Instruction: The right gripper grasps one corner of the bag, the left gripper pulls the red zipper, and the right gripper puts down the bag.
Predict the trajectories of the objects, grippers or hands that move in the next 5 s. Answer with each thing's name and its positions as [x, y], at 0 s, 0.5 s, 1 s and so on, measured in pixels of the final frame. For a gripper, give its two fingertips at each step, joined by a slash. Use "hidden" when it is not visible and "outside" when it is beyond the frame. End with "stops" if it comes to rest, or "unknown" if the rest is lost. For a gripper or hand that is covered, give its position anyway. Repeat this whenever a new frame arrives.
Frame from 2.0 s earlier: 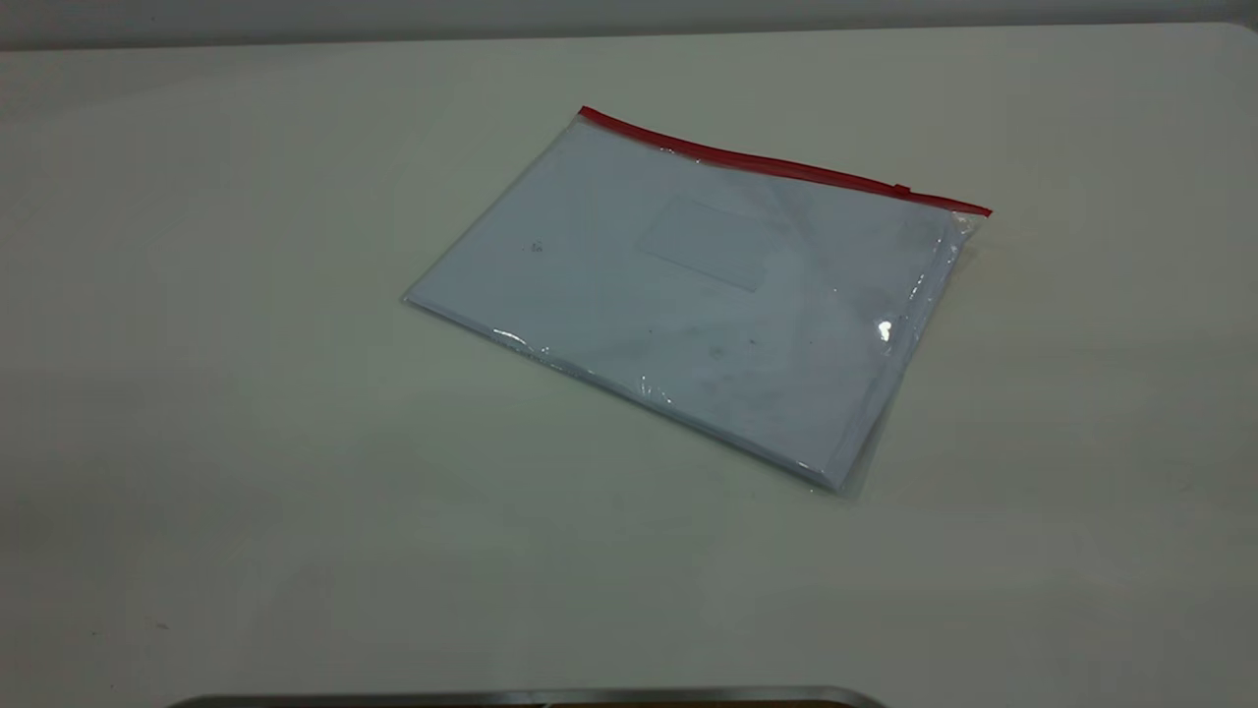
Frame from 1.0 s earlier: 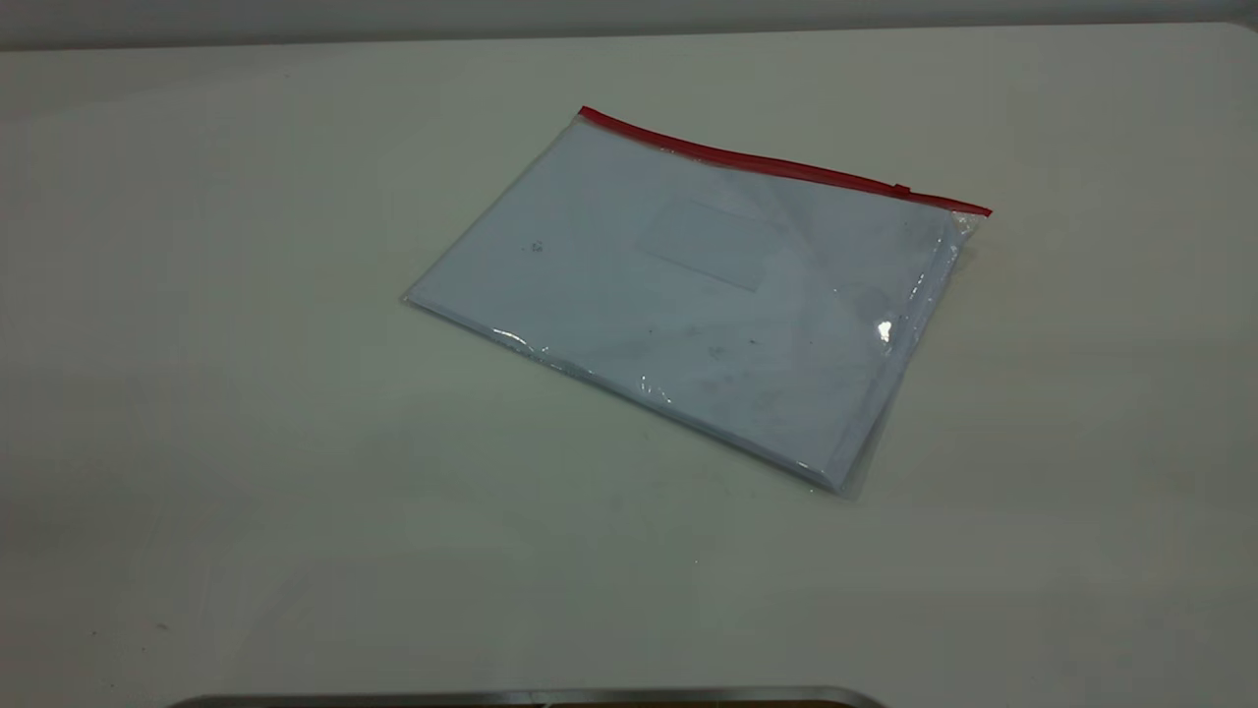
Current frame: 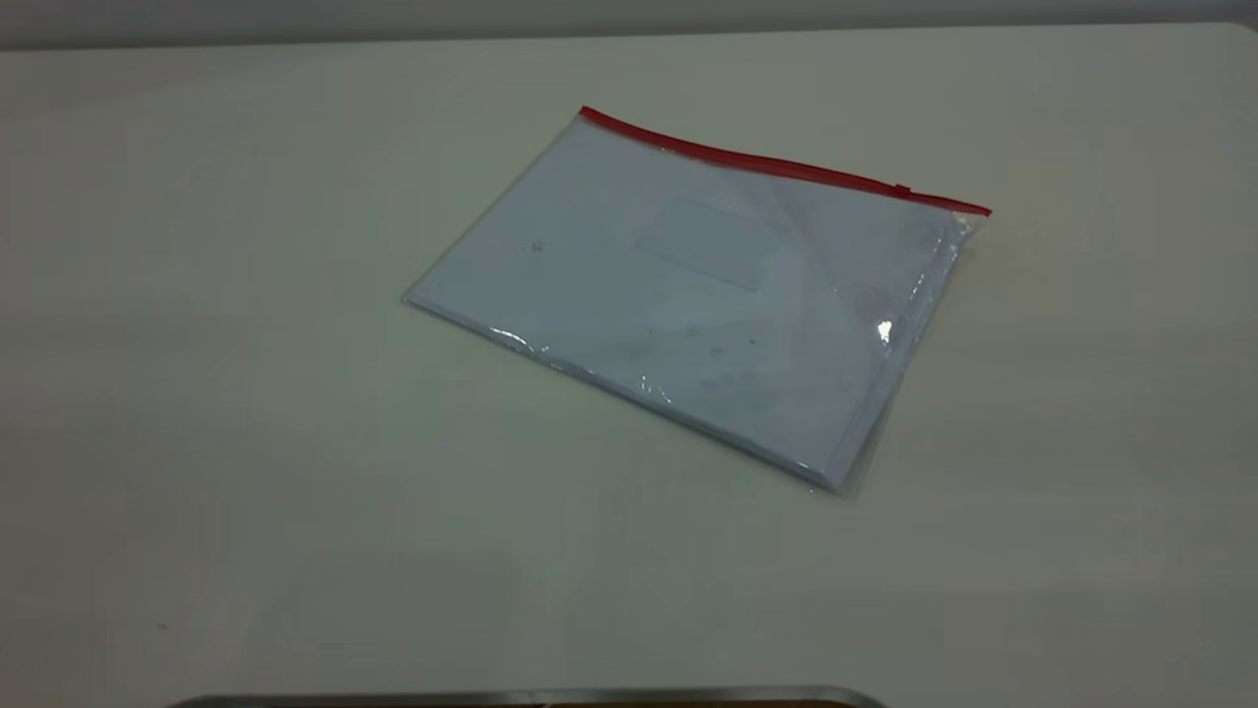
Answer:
clear plastic bag with red zipper: [708, 289] [708, 289] [708, 289] [708, 289] [708, 289] [708, 289] [703, 288] [697, 286] [688, 282] [685, 277] [674, 276]
robot's right gripper: outside outside outside [1177, 78]/outside [999, 191]/[1059, 191] [947, 227]/[995, 223] [946, 242]/[991, 235] [914, 232]/[956, 235] [880, 216]/[919, 228] [884, 193]/[898, 199] [860, 165]/[862, 165]

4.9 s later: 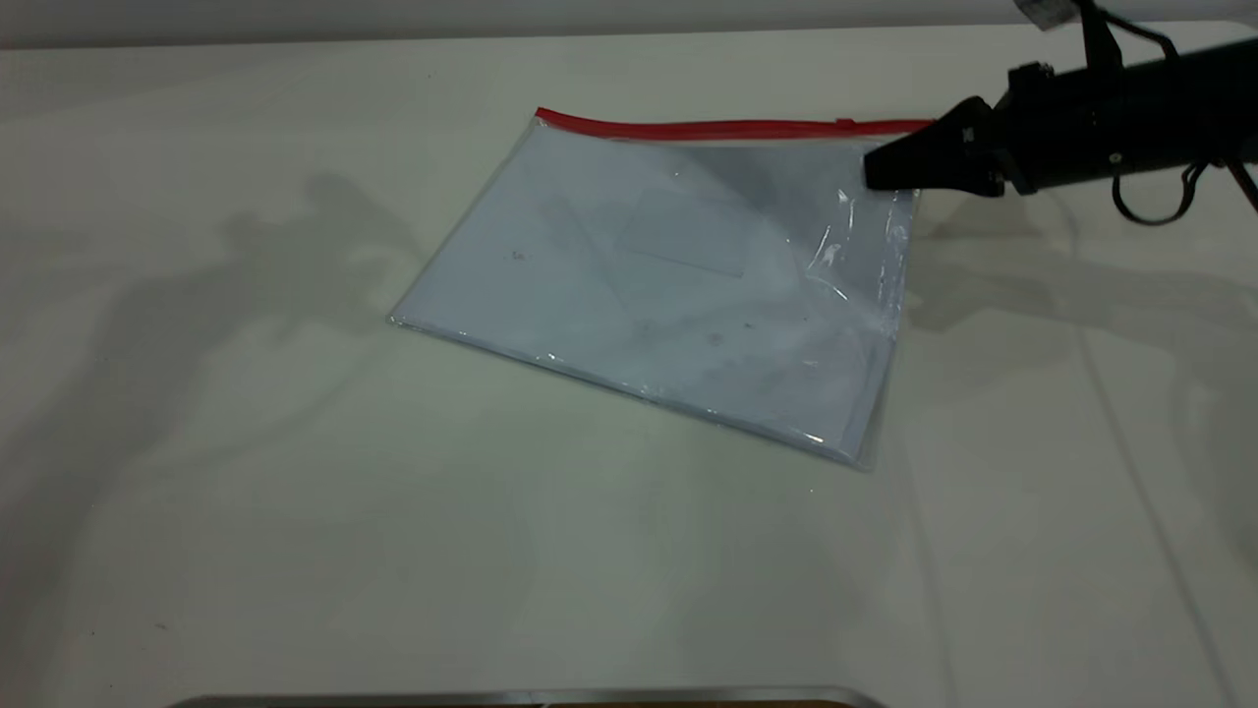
clear plastic bag with red zipper: [682, 271] [633, 302] [582, 336] [534, 358] [529, 357] [527, 356] [527, 356] [527, 356] [527, 356] [600, 326] [706, 297]
robot's left gripper: outside outside [566, 44]/[578, 77] [633, 105]/[632, 147] [639, 131]/[635, 173] [642, 134]/[639, 165] [642, 135]/[639, 164] [641, 156]/[639, 184] [641, 166]/[641, 170] [644, 147]/[644, 151] [579, 162]/[579, 166]
robot's right gripper: [868, 172]/[870, 173] [785, 148]/[786, 146] [735, 206]/[735, 204] [681, 211]/[681, 208] [679, 205]/[679, 203] [674, 197]/[674, 194] [674, 196]/[674, 194] [674, 196]/[674, 193] [674, 196]/[674, 193] [778, 134]/[779, 132] [901, 98]/[902, 96]

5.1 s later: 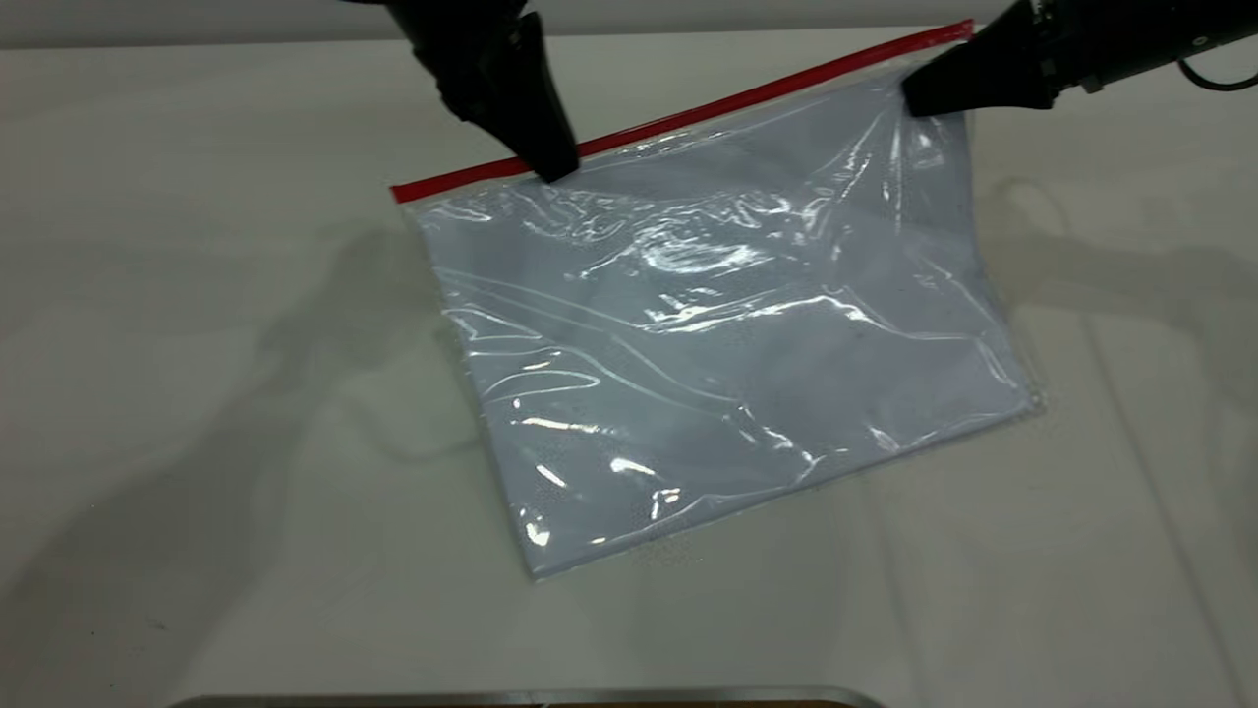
clear plastic bag with red zipper: [723, 293] [758, 285] [784, 311] [792, 333] stops
robot's left gripper: [561, 166]/[561, 170] [482, 172]/[483, 176] [455, 158]/[474, 186] outside outside outside outside outside outside outside outside
robot's right gripper: [914, 97]/[916, 95] [942, 101]/[944, 99] [951, 99]/[985, 87] outside outside outside outside outside outside outside outside

